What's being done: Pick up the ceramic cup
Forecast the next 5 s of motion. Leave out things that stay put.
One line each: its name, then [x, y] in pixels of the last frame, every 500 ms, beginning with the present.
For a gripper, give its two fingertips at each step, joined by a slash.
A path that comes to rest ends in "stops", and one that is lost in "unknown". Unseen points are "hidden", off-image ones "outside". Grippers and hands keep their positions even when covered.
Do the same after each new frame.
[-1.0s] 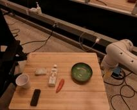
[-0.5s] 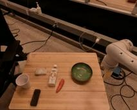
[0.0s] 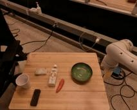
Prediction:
robot's right gripper: [106, 78]/[102, 65] [105, 78]/[102, 65] [94, 70]/[91, 58] [79, 65]/[74, 53] [67, 67]/[59, 55] [66, 68]/[58, 56] [57, 70]/[49, 59] [47, 71]/[38, 62] [38, 75]/[26, 68] [37, 76]/[25, 68] [34, 80]/[22, 73]

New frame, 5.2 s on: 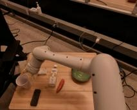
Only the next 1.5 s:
white cup: [23, 81] [23, 81] [23, 77] [22, 73]
robot's right gripper: [33, 83]/[21, 76] [33, 86]/[24, 80] [29, 83]/[27, 81] [28, 78]/[27, 77]

